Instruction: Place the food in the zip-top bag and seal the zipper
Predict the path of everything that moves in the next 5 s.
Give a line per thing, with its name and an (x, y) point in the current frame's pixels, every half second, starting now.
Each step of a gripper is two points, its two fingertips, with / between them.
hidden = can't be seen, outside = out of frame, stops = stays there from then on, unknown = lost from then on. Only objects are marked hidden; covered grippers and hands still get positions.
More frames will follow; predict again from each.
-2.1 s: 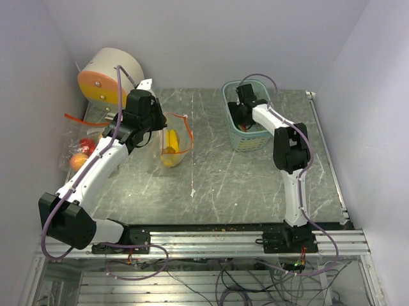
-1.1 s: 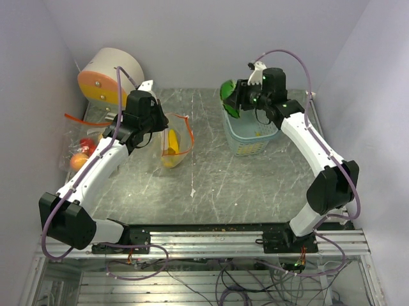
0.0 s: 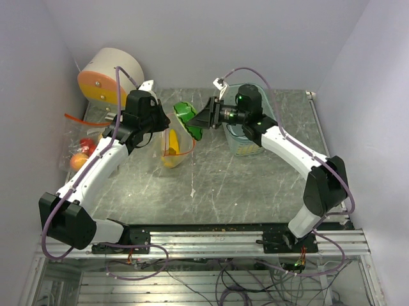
toy watermelon slice: (188, 121) (191, 137) (186, 129) (179, 133) (173, 142) stops
yellow toy banana: (249, 149) (249, 149) (250, 147) (251, 147) (251, 147) (251, 147) (251, 147) hidden (237, 144) stops
light blue plastic basket: (249, 119) (248, 119) (249, 119) (250, 119) (250, 119) (250, 119) (248, 121) (242, 132) stops
robot's right gripper: (188, 123)/(191, 122) (192, 139)/(195, 138) (184, 130)/(189, 132) (174, 121)/(189, 126) (215, 102)/(234, 105) (238, 128)/(258, 126) (244, 145)/(259, 141) (234, 162)/(240, 159) (236, 136)/(247, 135) (231, 132)/(248, 137) (224, 145)/(240, 152)

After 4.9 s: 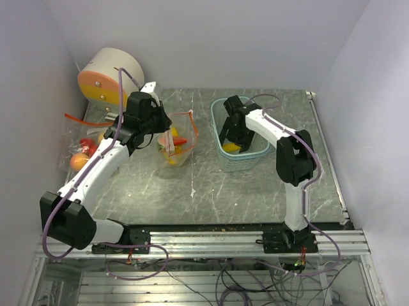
clear zip-top bag with orange zipper: (176, 139) (175, 140) (175, 139) (180, 138) (181, 137) (181, 136) (182, 136) (183, 136) (182, 137) (181, 138) (185, 131)
toy watermelon slice: (172, 142) (171, 142) (171, 141) (175, 140) (175, 140) (177, 139) (178, 139) (177, 139) (176, 139) (175, 139) (181, 135)
yellow toy banana: (234, 146) (231, 136) (228, 104) (204, 100) (192, 102) (186, 110) (182, 122) (183, 136) (186, 137) (187, 137) (189, 129)
yellow toy banana bunch: (173, 146) (174, 145) (174, 146) (173, 148) (173, 148) (178, 146) (181, 145) (180, 145) (179, 144) (179, 143) (179, 132)
robot's left gripper: (171, 122)/(171, 122) (170, 122)/(170, 122) (171, 123)/(171, 123) (179, 118)/(179, 118) (179, 116)/(179, 116) (178, 118)/(178, 118) (177, 117)/(177, 117) (176, 117)/(176, 117) (175, 119)/(175, 119) stops
robot's right gripper: (224, 144)/(240, 151) (234, 147)/(236, 147) (233, 114)/(237, 114) (204, 116)/(207, 116) (191, 117)/(194, 118) (181, 123)/(184, 123) (181, 129)/(190, 129) (185, 117)/(199, 117) (188, 108)/(199, 111) (188, 114)/(194, 116) (190, 113)/(191, 113)

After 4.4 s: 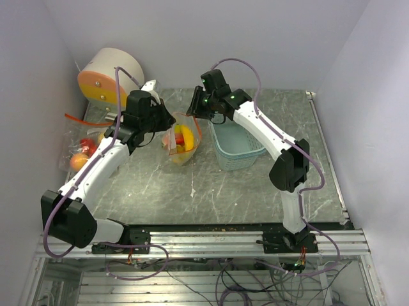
clear zip-top bag with orange zipper: (181, 138) (185, 132) (188, 125) (189, 131) (193, 135) (195, 140) (200, 142) (200, 142) (200, 142) (198, 138) (196, 138)
toy watermelon slice: (174, 140) (180, 136) (186, 132) (186, 139) (189, 144) (190, 151) (198, 152) (198, 152) (198, 152) (194, 149) (193, 151)
yellow toy banana: (187, 138) (189, 130) (190, 122) (187, 135) (188, 144) (188, 154) (194, 155) (195, 156) (195, 156) (193, 152) (191, 154)
yellow toy banana bunch: (179, 144) (179, 134) (180, 123) (173, 131) (173, 136) (171, 149) (179, 150) (179, 151) (178, 152) (175, 151) (174, 154)
robot's left gripper: (175, 120)/(175, 120) (176, 121)/(176, 121) (131, 112)/(153, 112) (144, 106)/(159, 116) (161, 90)/(173, 108) (172, 107)/(181, 126) (183, 106)/(190, 121) (190, 110)/(193, 124) (195, 117)/(195, 117) (193, 112)/(193, 112) (192, 114)/(192, 114)
robot's right gripper: (188, 114)/(195, 116) (190, 114)/(191, 114) (183, 98)/(184, 98) (177, 105)/(178, 105) (185, 106)/(185, 105) (192, 108)/(192, 107) (195, 111)/(195, 110) (196, 112)/(196, 111) (195, 111)/(195, 110) (197, 105)/(197, 102) (198, 99)/(198, 92)

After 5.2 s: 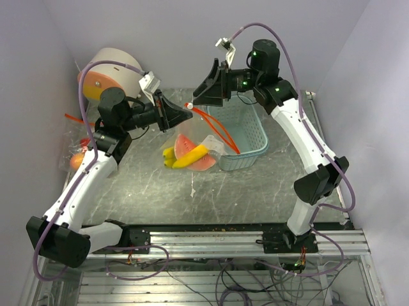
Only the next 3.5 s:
clear zip-top bag with orange zipper: (196, 138) (197, 137) (194, 137) (190, 134) (183, 127) (174, 121) (167, 131) (162, 152)
toy watermelon slice: (193, 153) (193, 150) (189, 150) (185, 146) (178, 139) (170, 132) (162, 140) (155, 155)
yellow toy banana: (191, 156) (192, 153) (189, 153) (184, 149) (177, 142) (170, 134) (167, 139) (167, 151)
yellow toy banana bunch: (174, 156) (175, 153) (172, 152) (167, 150) (160, 143) (154, 139) (149, 147) (144, 160)
robot's left gripper: (192, 114)/(192, 114) (192, 113)/(192, 113) (191, 113)/(191, 113) (185, 108)/(185, 108) (165, 97)/(165, 97) (157, 94)/(157, 94) (145, 95)/(145, 95) (129, 102)/(150, 98)
robot's right gripper: (193, 102)/(193, 94) (188, 106)/(188, 101) (191, 107)/(191, 107) (202, 116)/(202, 116) (212, 129)/(212, 128) (216, 133)/(216, 132) (218, 108)/(234, 104) (225, 108)/(245, 107)

